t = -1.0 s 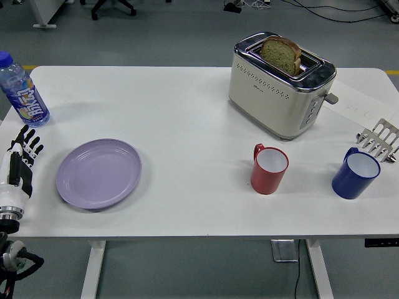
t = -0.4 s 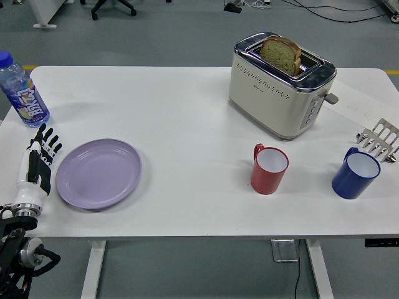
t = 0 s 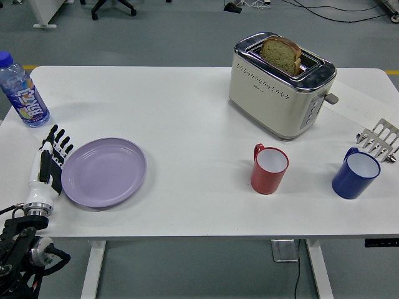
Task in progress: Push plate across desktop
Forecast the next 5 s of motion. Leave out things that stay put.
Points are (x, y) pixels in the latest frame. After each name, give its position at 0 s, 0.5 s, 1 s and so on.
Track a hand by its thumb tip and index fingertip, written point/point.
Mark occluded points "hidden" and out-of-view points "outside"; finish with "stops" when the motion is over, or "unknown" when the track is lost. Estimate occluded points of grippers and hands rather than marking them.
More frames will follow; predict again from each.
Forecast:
purple plate: (104, 173) (111, 171) (114, 170) (117, 170) (122, 169) (126, 169) (130, 169) (135, 169) (141, 169) (147, 169) (153, 169)
black and white robot hand: (51, 137)/(57, 125) (58, 135)/(64, 123) (60, 134)/(67, 121) (64, 133)/(70, 121) (70, 131)/(77, 119) (76, 128)/(83, 116) (81, 127)/(88, 116) (87, 129)/(95, 118) (95, 131)/(103, 120) (102, 129)/(110, 117) (109, 128)/(117, 117)

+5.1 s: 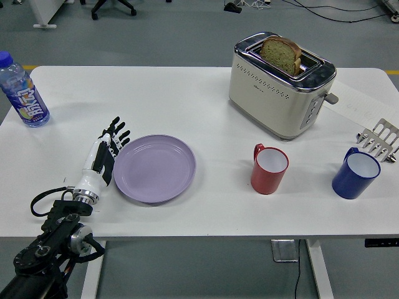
purple plate: (155, 169) (161, 169) (168, 170) (175, 172) (182, 176) (188, 178) stops
black and white robot hand: (111, 128)/(118, 117) (119, 128)/(127, 116) (126, 131)/(135, 120) (136, 135)/(144, 124) (144, 137)/(152, 127) (150, 136)/(158, 125) (147, 131)/(156, 121) (125, 118)/(135, 108) (87, 121)/(100, 114) (54, 131)/(69, 126) (37, 137)/(53, 132)

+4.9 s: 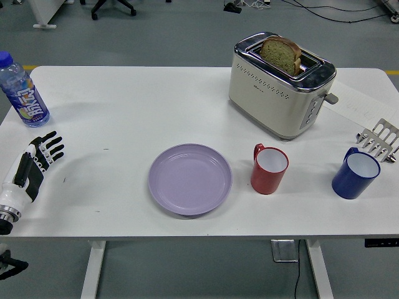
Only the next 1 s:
black and white robot hand: (40, 138)/(56, 133) (24, 133)/(41, 127) (22, 131)/(39, 125)

